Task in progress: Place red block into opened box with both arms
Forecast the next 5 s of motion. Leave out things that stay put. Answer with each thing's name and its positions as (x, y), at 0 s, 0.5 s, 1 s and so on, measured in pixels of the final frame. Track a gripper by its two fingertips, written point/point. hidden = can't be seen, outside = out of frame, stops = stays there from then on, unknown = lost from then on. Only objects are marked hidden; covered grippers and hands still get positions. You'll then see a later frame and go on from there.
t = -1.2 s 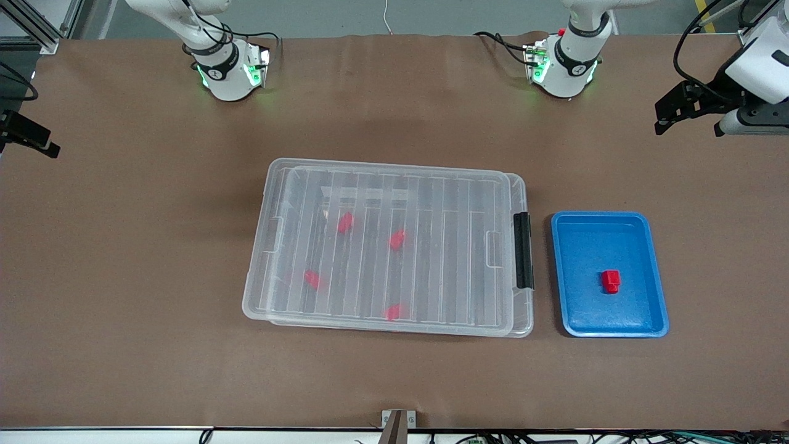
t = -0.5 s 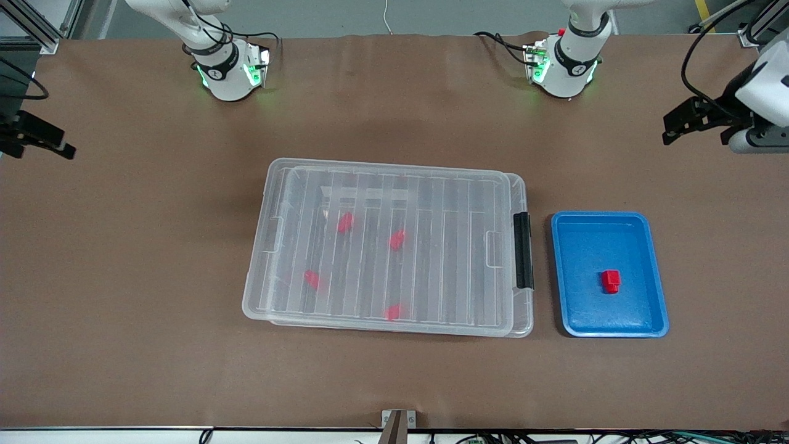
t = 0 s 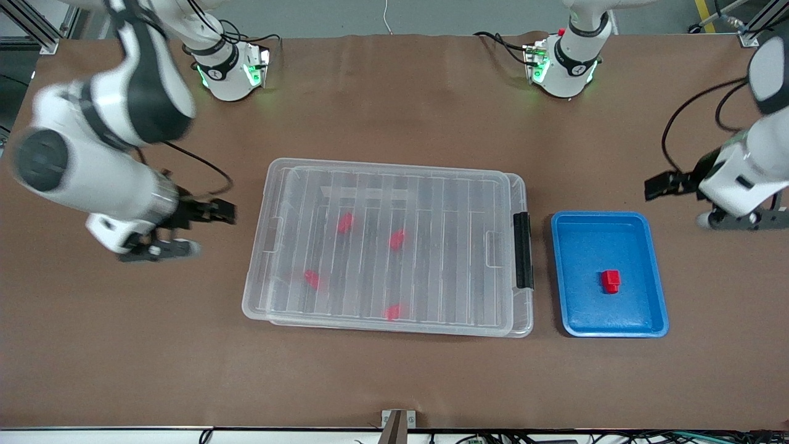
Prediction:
clear plastic lid: (383, 245) (383, 245) (382, 245) (364, 245) (327, 244) (308, 243) stops
red block: (610, 281) (610, 281) (610, 281) (610, 281) (611, 283) (614, 286) hidden hidden hidden hidden (466, 257)
robot's left gripper: (648, 195)/(696, 194) (614, 257)/(652, 256) (608, 275)/(644, 275) (601, 282)/(631, 281) (601, 286)/(613, 286) (599, 283)/(614, 283) (510, 246)/(525, 245) (466, 252)/(479, 252) (459, 259)/(471, 258) (451, 263)/(476, 263) (479, 253)/(519, 249)
robot's right gripper: (186, 222)/(227, 217) (243, 242)/(280, 239) (231, 244)/(268, 242) (212, 246)/(248, 245) (159, 239)/(197, 239) (133, 237)/(172, 236) (76, 217)/(122, 219) outside/(42, 148) outside/(48, 150) outside/(48, 150) (4, 150)/(55, 154)

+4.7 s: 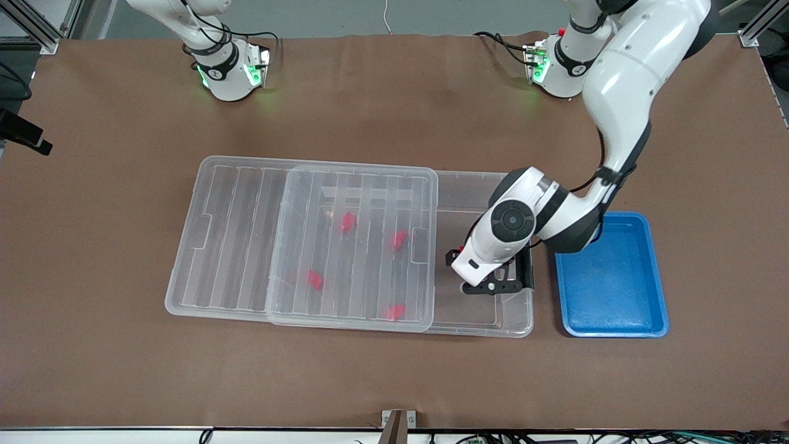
clear plastic lid: (308, 243) (308, 243) (308, 243) (311, 243) (332, 244) (349, 245) (365, 245) (376, 245) stops
robot's left gripper: (456, 264)/(490, 263) (503, 244)/(547, 239) (599, 234)/(648, 225) (649, 201)/(702, 196) (656, 178)/(711, 176) (671, 153)/(726, 153) (666, 152)/(721, 152) stops
robot's right gripper: outside/(48, 150) (35, 179)/(72, 177) (125, 238)/(126, 238) (165, 244)/(165, 244) (196, 244)/(196, 244) (229, 243)/(230, 243) (246, 242)/(246, 242) (213, 250)/(230, 244) (67, 206)/(113, 206) outside/(48, 149) outside/(47, 154)

